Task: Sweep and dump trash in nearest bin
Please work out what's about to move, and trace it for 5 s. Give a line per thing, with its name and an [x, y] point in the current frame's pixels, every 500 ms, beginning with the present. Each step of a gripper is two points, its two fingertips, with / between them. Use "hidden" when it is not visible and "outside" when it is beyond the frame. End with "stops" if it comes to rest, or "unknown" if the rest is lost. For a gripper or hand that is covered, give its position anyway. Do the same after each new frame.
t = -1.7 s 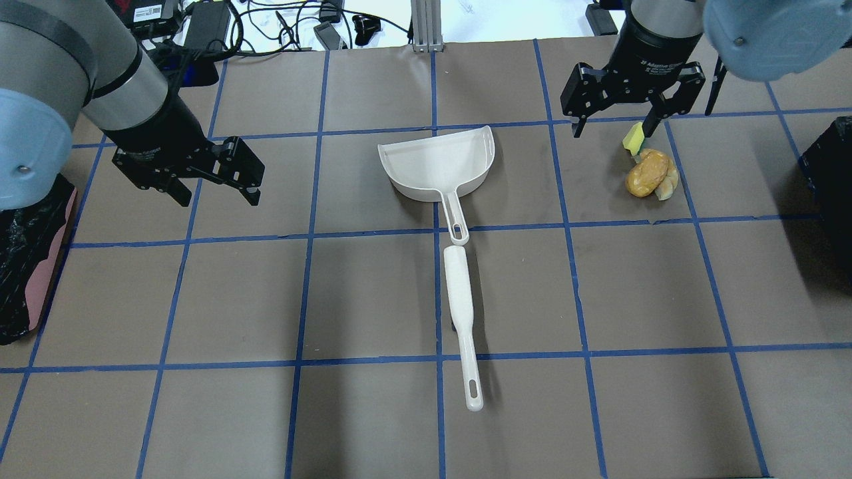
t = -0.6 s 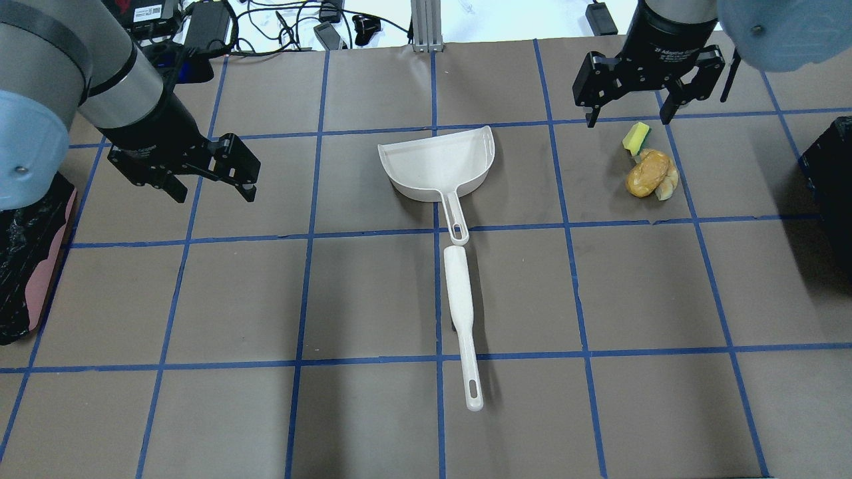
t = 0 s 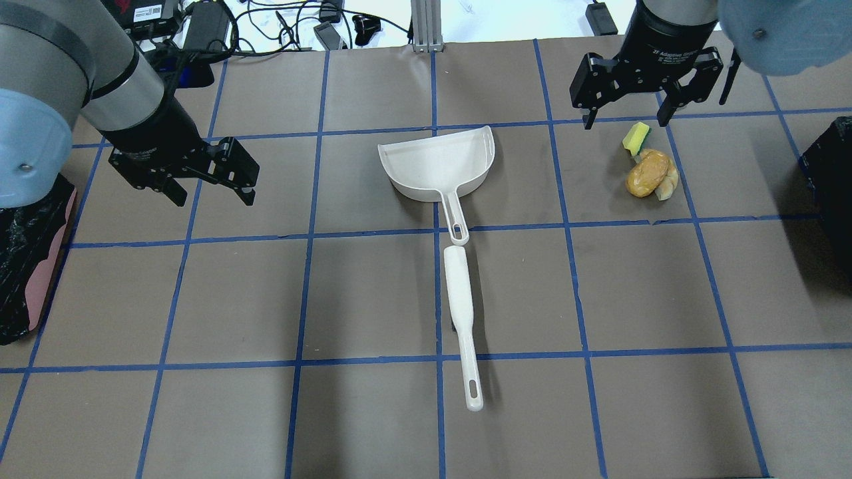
white dustpan: [439, 174] [439, 174] [439, 174] [439, 174] [439, 174] [439, 174] [439, 174] [439, 174] [438, 175] [437, 163] [451, 134]
robot's left gripper: [186, 201]/[249, 200] [183, 207]/[246, 205] [182, 210]/[245, 207] [194, 235]/[255, 231] [223, 260]/[283, 252] [262, 292]/[322, 286] [295, 305]/[353, 302] [328, 316]/[385, 312] [360, 331]/[417, 328] [378, 340]/[435, 338] [397, 344]/[455, 343]
robot's right gripper: [588, 127]/[655, 125] [576, 124]/[643, 125] [522, 126]/[582, 127] [456, 145]/[510, 143] [430, 201]/[478, 193] [436, 236]/[484, 227] [435, 234]/[478, 225] [437, 231]/[472, 224] [443, 230]/[466, 226] [445, 227]/[462, 224] [460, 187]/[478, 183]

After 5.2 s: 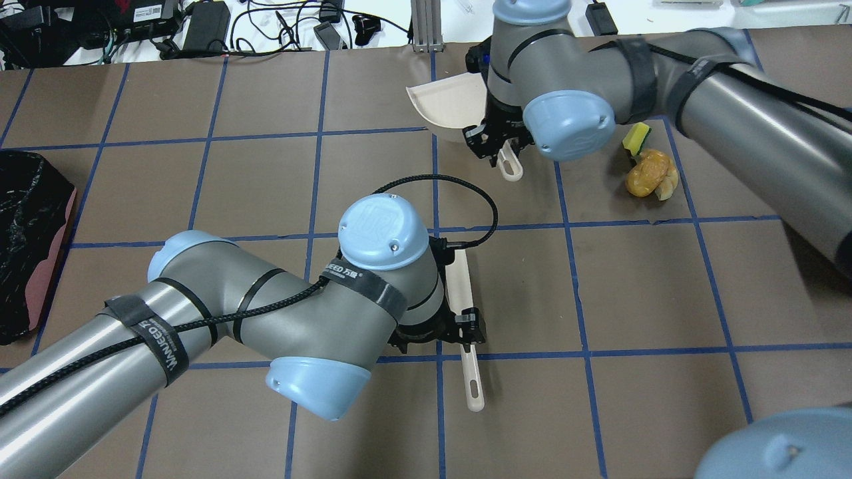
white dustpan: [473, 110] [544, 83] [607, 77] [678, 97] [730, 131] [754, 143] [766, 154] [757, 163] [745, 168] [736, 174] [731, 178]
white brush: [463, 323] [463, 323] [466, 323] [471, 323] [476, 317] [490, 284] [509, 243] [532, 190] [542, 153] [547, 135] [555, 140]
robot's left gripper: [406, 348]/[463, 347] [426, 360]/[480, 361] [443, 377]/[493, 378] [453, 380]/[492, 381] [468, 377]/[485, 377] [478, 353]/[495, 353] [507, 295]/[524, 294] [534, 244]/[550, 242] [544, 203]/[559, 200] [554, 185]/[568, 181] [562, 186]/[576, 182]
robot's right gripper: [492, 167]/[510, 162] [583, 138]/[601, 130] [669, 125]/[684, 112] [765, 131]/[774, 116] [838, 158]/[840, 142] outside outside outside/[851, 156] [840, 175]/[838, 160] [828, 180]/[825, 165] [820, 186]/[817, 171]

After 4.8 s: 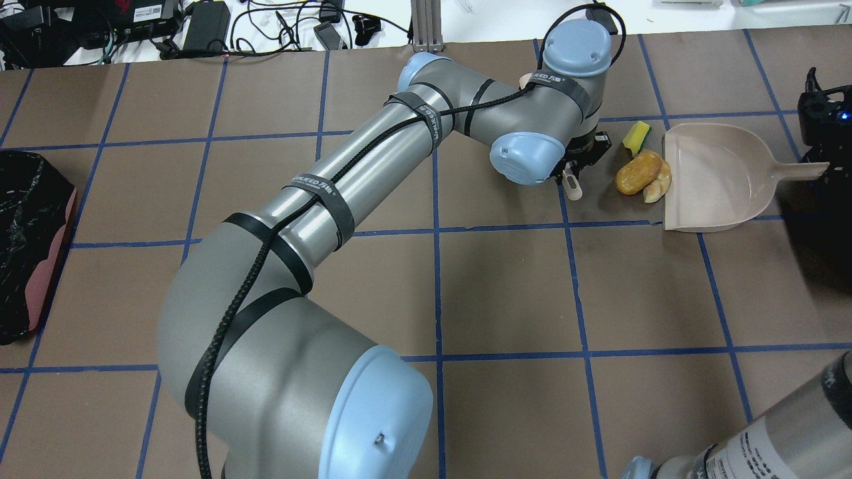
white dustpan: [732, 177] [730, 179] [729, 180] [728, 182] [728, 180] [728, 179] [727, 178] [722, 177] [718, 178] stops
white brush: [549, 134] [568, 150] [583, 159] [601, 164] [630, 174] [670, 185] [713, 196] [675, 167] [636, 141] [614, 126] [615, 122]
yellow sponge piece: [635, 137] [635, 137] [638, 137] hidden hidden hidden [659, 128] hidden hidden [641, 133] [640, 133]
golden-brown bread roll: [638, 173] [636, 173] [640, 173] [644, 176] hidden hidden hidden [700, 184] [698, 184] stops
small pale croissant: [658, 180] [655, 181] [656, 181] [656, 182] [674, 170] [675, 162] [674, 155] hidden hidden [668, 160] [667, 159]
robot's left gripper: [559, 182]/[572, 177] [578, 196]/[591, 191] [598, 209]/[612, 204] [610, 208]/[624, 204] [633, 220]/[647, 216] [674, 233]/[690, 230] [719, 250]/[736, 247] [679, 223]/[696, 221] [613, 189]/[628, 190] [580, 165]/[594, 166] [583, 162]/[597, 162]
robot's right gripper: [821, 185]/[818, 170] [819, 188]/[816, 173] [819, 188]/[816, 173] [817, 193]/[815, 178] [819, 192]/[817, 177] [818, 192]/[818, 177] [816, 193]/[816, 178] [812, 192]/[812, 178] [806, 188]/[804, 173] stops

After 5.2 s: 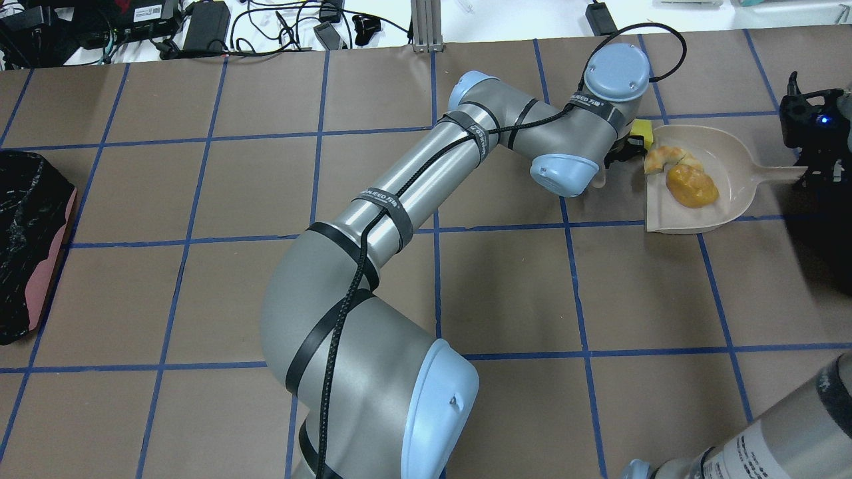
white dustpan: [714, 178] [713, 178] [712, 178] [712, 176] [711, 174] [710, 174] [708, 173] [704, 172] [696, 168] [693, 163] [685, 137]
white brush: [618, 122] [613, 134] [605, 141] [614, 147] [638, 155] [662, 165] [685, 174] [693, 172] [636, 140] [551, 113] [455, 113]
yellow sponge piece: [639, 133] [639, 133] [639, 133] [643, 135] [648, 138] hidden hidden hidden hidden [643, 141] [645, 109]
golden-brown bread roll: [691, 185] [691, 185] [691, 185] [692, 182] [692, 181] hidden hidden hidden [695, 184] [691, 179] [687, 156]
small pale croissant: [666, 158] [665, 158] [664, 157] [667, 155] [668, 153] hidden hidden hidden [684, 158] [681, 154] [675, 129]
robot's left gripper: [589, 163]/[603, 163] [591, 178]/[605, 178] [565, 188]/[578, 191] [572, 192]/[585, 196] [605, 203]/[619, 205] [659, 234]/[675, 235] [700, 251]/[718, 252] [672, 227]/[690, 228] [608, 202]/[624, 204] [524, 179]/[539, 182] [430, 173]/[445, 175]
robot's right gripper: [800, 189]/[797, 174] [798, 190]/[796, 175] [799, 189]/[797, 174] [800, 186]/[798, 171] [798, 185]/[796, 170] [795, 185]/[793, 171] [793, 186]/[792, 172] [789, 187]/[788, 173] [783, 188]/[783, 174] [777, 186]/[777, 171] [762, 176]/[764, 162]

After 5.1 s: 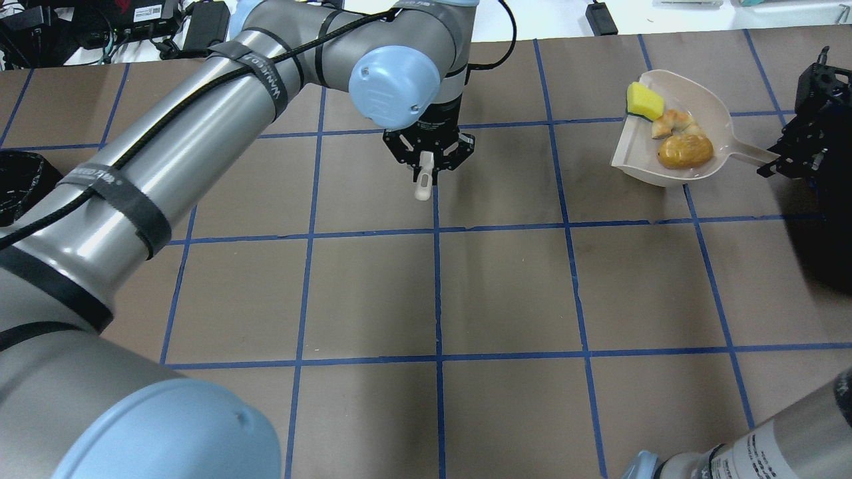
white dustpan: [683, 130] [693, 70] [712, 43] [755, 57] [838, 100] hidden hidden hidden hidden hidden hidden
white brush: [434, 113] [393, 171] [394, 233] [421, 279] [430, 296] [430, 307] stops
yellow sponge piece: [646, 101] [670, 34] [700, 5] [728, 21] [821, 61] hidden hidden hidden hidden hidden hidden
golden-brown bread roll: [686, 150] [698, 99] [716, 69] [759, 86] [840, 132] hidden hidden hidden hidden hidden hidden
small pale croissant: [674, 124] [688, 67] [710, 36] [751, 54] [839, 99] hidden hidden hidden hidden hidden hidden
robot's left gripper: [416, 179]/[432, 181] [381, 232]/[397, 233] [388, 295]/[404, 295] [414, 338]/[431, 337] [426, 354]/[442, 354] [424, 362]/[440, 362] [416, 360]/[447, 360] [404, 332]/[460, 330] [346, 225]/[404, 219] [274, 184]/[331, 180] [267, 196]/[326, 193]
robot's right gripper: [761, 173]/[763, 159] [760, 140]/[765, 127] [775, 119]/[781, 106] [837, 122]/[843, 108] outside outside outside outside outside outside outside

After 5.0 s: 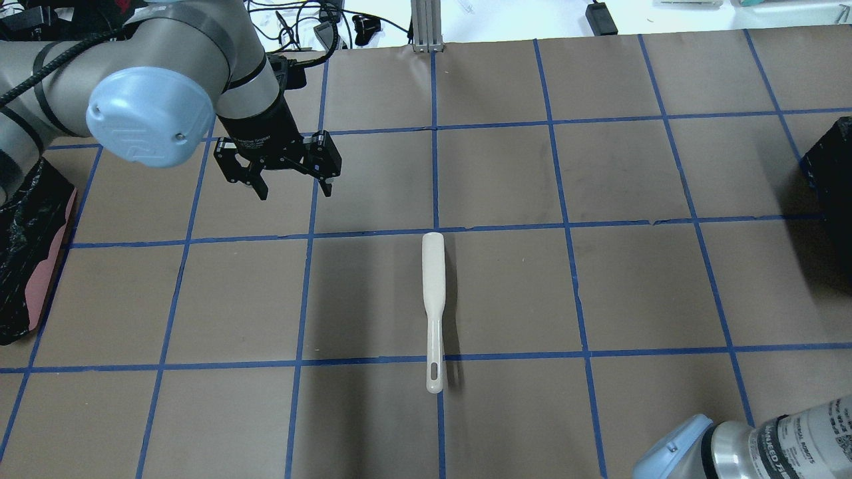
white dustpan: hidden hidden hidden hidden hidden hidden [815, 48] [698, 36] [522, 81] [477, 113] [435, 142]
robot's left gripper: [267, 195]/[326, 192] [268, 206]/[327, 202] [270, 204]/[329, 200] [256, 186]/[315, 187] [215, 178]/[276, 186] [206, 174]/[267, 182] [188, 173]/[250, 180] stops
robot's right gripper: outside outside outside outside outside outside outside [696, 84]/[710, 72] [549, 136]/[567, 131] [466, 172]/[485, 170] [441, 200]/[459, 198]

